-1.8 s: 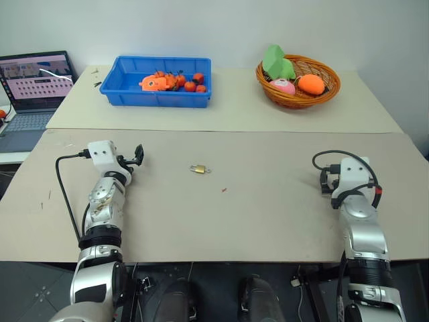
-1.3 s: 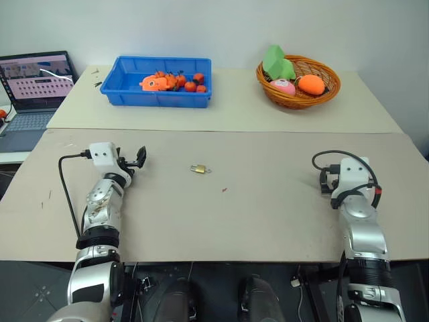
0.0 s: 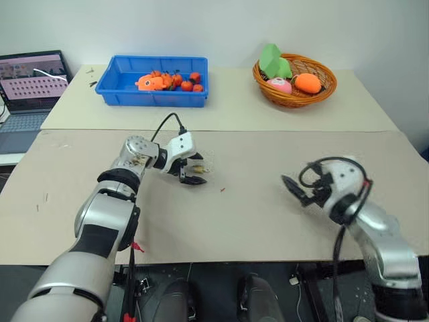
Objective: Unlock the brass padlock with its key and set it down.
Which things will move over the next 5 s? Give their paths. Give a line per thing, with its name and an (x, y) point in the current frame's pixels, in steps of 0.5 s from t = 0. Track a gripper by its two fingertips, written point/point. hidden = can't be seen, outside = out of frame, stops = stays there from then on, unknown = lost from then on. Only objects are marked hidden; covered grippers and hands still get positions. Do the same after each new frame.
brass padlock: (197, 169) (199, 169) (201, 169) (204, 171) (203, 175) (181, 186) (159, 198) (155, 204) (158, 203) (164, 194) (171, 185)
small silver key: (205, 170) (207, 170) (210, 171) (213, 171) (211, 174) (190, 185) (168, 197) (165, 203) (168, 202) (174, 193) (180, 185)
left gripper: (204, 158)/(207, 182) (199, 160)/(203, 182) (198, 161)/(203, 183) (202, 166)/(206, 181) (200, 172)/(202, 179) (179, 183)/(180, 191) (157, 193)/(157, 202) (158, 195)/(156, 211) (165, 188)/(162, 213) (171, 183)/(169, 202) (177, 178)/(177, 192)
right gripper: (282, 176)/(308, 163) (253, 185)/(269, 167) (238, 188)/(247, 168) (241, 184)/(252, 165) (242, 181)/(254, 163) (240, 177)/(254, 157) (239, 173)/(255, 152) (239, 162)/(257, 142) (239, 154)/(260, 137) (232, 169)/(250, 148) (225, 184)/(240, 159)

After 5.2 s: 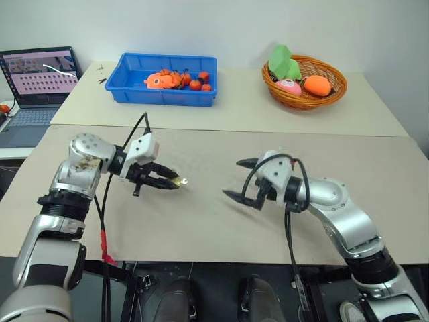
brass padlock: (174, 181) (180, 177) (180, 178) (184, 183) (189, 184) (188, 185) (188, 185) (188, 185) (188, 180) (183, 176) (184, 174)
small silver key: (183, 181) (190, 177) (191, 177) (194, 184) (199, 186) (199, 188) (199, 188) (198, 188) (198, 182) (193, 177) (194, 175)
left gripper: (179, 176)/(180, 187) (186, 172)/(186, 184) (187, 173)/(187, 184) (190, 178)/(190, 191) (196, 179)/(194, 192) (196, 180)/(194, 193) (196, 180)/(194, 193) (195, 180)/(193, 193) (194, 176)/(193, 188) (190, 171)/(189, 183) (190, 170)/(190, 181)
right gripper: (222, 191)/(236, 163) (221, 178)/(221, 150) (207, 195)/(205, 174) (203, 195)/(200, 177) (202, 197)/(198, 178) (200, 190)/(199, 187) (199, 190)/(198, 188) (198, 189)/(198, 187) (198, 184)/(197, 182) (192, 178)/(192, 176) (192, 176)/(192, 174)

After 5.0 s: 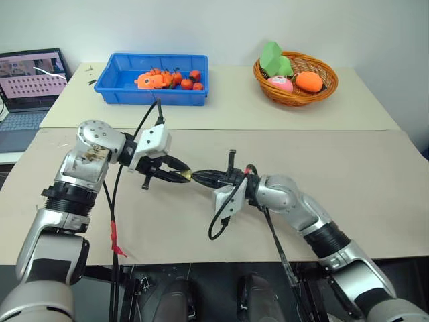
brass padlock: (184, 174) (189, 181) (190, 182) (190, 182) (190, 182) (190, 182) (190, 182) (188, 182) (198, 174) (202, 162) (197, 172)
small silver key: (194, 175) (200, 182) (201, 184) (201, 184) (201, 184) (201, 184) (201, 184) (200, 184) (209, 176) (212, 166) (208, 175)
left gripper: (190, 170)/(190, 181) (196, 176)/(195, 188) (198, 178)/(196, 190) (198, 178)/(196, 191) (198, 178)/(196, 191) (198, 178)/(196, 191) (198, 178)/(196, 191) (201, 171)/(194, 199) (182, 160)/(181, 180) (182, 176)/(182, 177) (185, 178)/(185, 180)
right gripper: (192, 176)/(192, 174) (203, 174)/(202, 164) (204, 186)/(202, 175) (197, 190)/(194, 179) (195, 189)/(192, 180) (194, 187)/(192, 181) (194, 187)/(192, 181) (193, 186)/(190, 180) (204, 178)/(202, 172) (207, 167)/(206, 160) (203, 177)/(201, 170)

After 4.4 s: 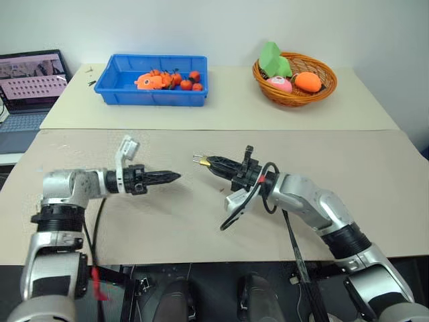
brass padlock: (202, 160) (198, 170) (194, 180) (190, 188) (193, 183) (195, 179) (199, 174) (199, 169) (194, 168) (199, 172) (202, 174)
small silver key: (213, 164) (209, 173) (205, 182) (201, 190) (203, 184) (205, 180) (208, 174) (208, 170) (204, 169) (209, 174) (212, 177)
left gripper: (181, 175)/(181, 176) (184, 177)/(184, 179) (188, 179)/(188, 182) (190, 181)/(190, 184) (190, 182)/(190, 184) (191, 182)/(191, 184) (191, 181)/(191, 183) (192, 182)/(192, 183) (197, 178)/(197, 179) stops
right gripper: (208, 165)/(206, 158) (204, 175)/(202, 168) (200, 184)/(197, 178) (196, 192)/(193, 186) (199, 187)/(196, 181) (200, 183)/(199, 176) (204, 176)/(203, 170) (203, 172)/(203, 166) (199, 171)/(198, 164) (204, 176)/(203, 170) (206, 179)/(206, 173)

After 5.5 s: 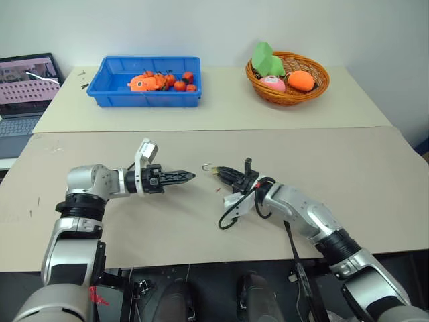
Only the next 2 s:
brass padlock: (213, 170) (214, 177) (215, 183) (210, 189) (213, 192)
small silver key: (223, 173) (223, 180) (224, 187) (220, 191) (223, 192)
left gripper: (196, 175)/(196, 176) (188, 176)/(188, 178) (182, 178)/(182, 180) (179, 198)/(179, 200) (178, 193)/(178, 195)
right gripper: (216, 174)/(217, 168) (217, 181)/(218, 175) (218, 188)/(219, 182) (210, 191)/(215, 180) (235, 214)/(241, 188)

